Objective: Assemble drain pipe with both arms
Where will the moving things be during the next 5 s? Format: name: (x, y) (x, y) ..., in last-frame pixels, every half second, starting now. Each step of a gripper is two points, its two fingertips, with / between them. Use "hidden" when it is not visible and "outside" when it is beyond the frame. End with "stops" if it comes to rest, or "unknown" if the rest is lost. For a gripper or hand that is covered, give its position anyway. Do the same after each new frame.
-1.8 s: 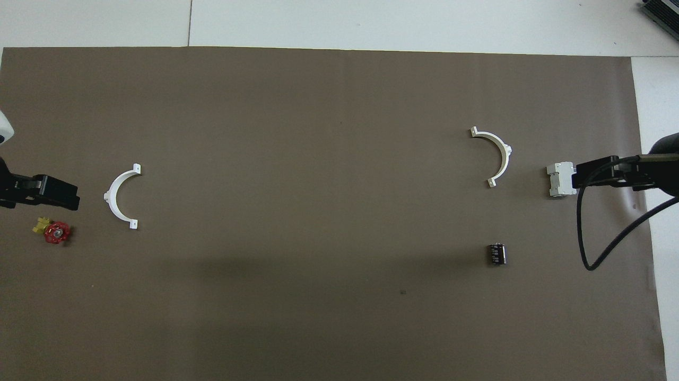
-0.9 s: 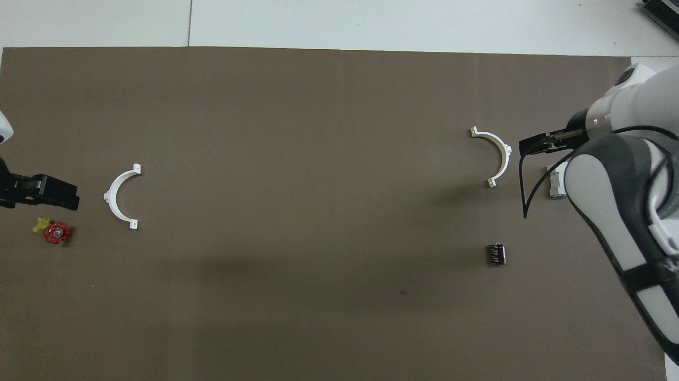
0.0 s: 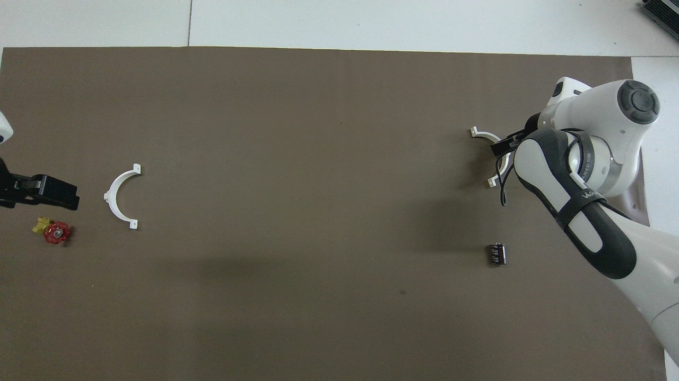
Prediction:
white half-ring pipe clamp: (492, 157) (492, 157) (495, 154) (470, 144) (401, 149) (355, 170) (331, 183) (329, 188) stops
robot's right gripper: (527, 132)/(496, 147) (522, 137)/(495, 151) (513, 143)/(504, 147) (500, 133)/(493, 136) (408, 151)/(400, 152) (349, 179)/(341, 179) (347, 182)/(339, 183) (346, 184)/(338, 185) (345, 187)/(337, 187) (344, 187)/(335, 188) (349, 187)/(315, 192)

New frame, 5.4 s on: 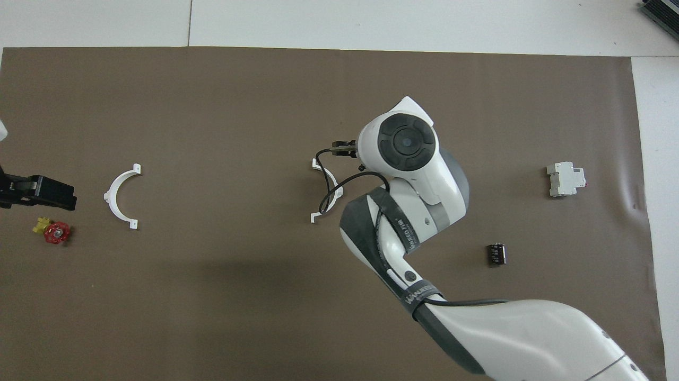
robot's left gripper: (66, 202)/(4, 200) (63, 202)/(2, 201) (60, 193)/outside (71, 197)/(19, 200) (102, 199)/(58, 208) (122, 200)/(83, 210) (127, 207)/(90, 213) (119, 209)/(94, 213) (118, 210)/(94, 217) (110, 210)/(108, 211) (115, 205)/(112, 206)
robot's right gripper: (391, 149)/(351, 149) (512, 126)/(465, 124) (604, 161)/(546, 159) (640, 174)/(582, 177) (644, 181)/(586, 182) (644, 190)/(585, 188) (644, 184)/(585, 184) stops

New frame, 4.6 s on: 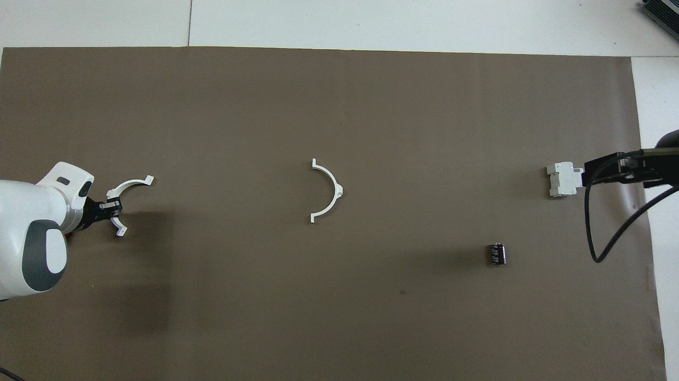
white half-ring pipe clamp: (125, 202) (136, 192) (178, 188) (219, 187) (249, 189) (272, 192) (280, 188) (280, 180) (278, 183) (282, 191) (283, 185)
robot's left gripper: (110, 210)/(107, 211) (118, 203)/(115, 204) (168, 199)/(166, 201) (219, 201)/(217, 203) (246, 201)/(244, 203) (267, 202)/(265, 204) (278, 199)/(276, 201) (277, 193)/(275, 194) (274, 194)/(272, 196) (278, 202)/(276, 204) (280, 196)/(278, 198)

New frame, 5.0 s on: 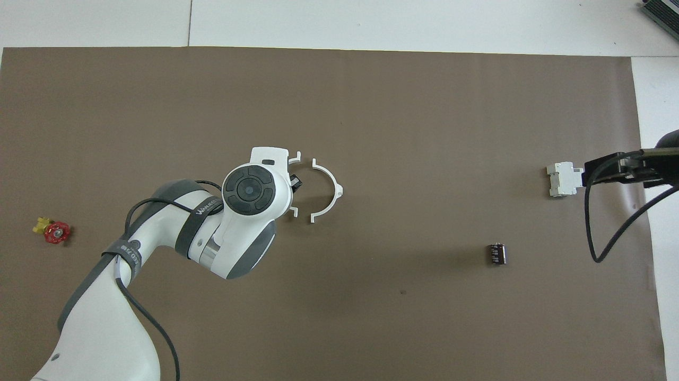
white half-ring pipe clamp: (283, 184) (287, 183) (291, 185) (292, 185) (294, 187) stops
robot's left gripper: (280, 196)/(278, 198) (283, 194)/(281, 196) (289, 197)/(287, 199) (289, 197)/(287, 199) (292, 199)/(290, 201) (292, 199)/(290, 201) (292, 199)/(290, 201) (292, 199)/(290, 201) (294, 201)/(290, 204) (304, 197)/(279, 218) (304, 197)/(277, 220)

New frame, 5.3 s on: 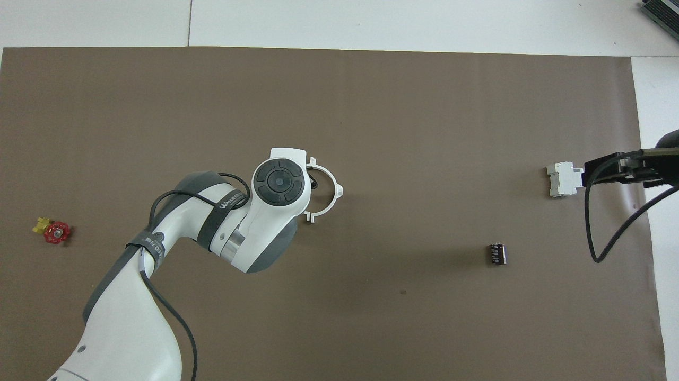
robot's left gripper: (302, 191)/(274, 215) (279, 181)/(247, 207) (232, 181)/(191, 201) (165, 193)/(117, 206) (95, 198)/(42, 203) (83, 198)/(27, 202) (88, 193)/(31, 200) (71, 186)/(9, 193) (60, 198)/outside (62, 188)/(2, 189) (69, 182)/(11, 184)

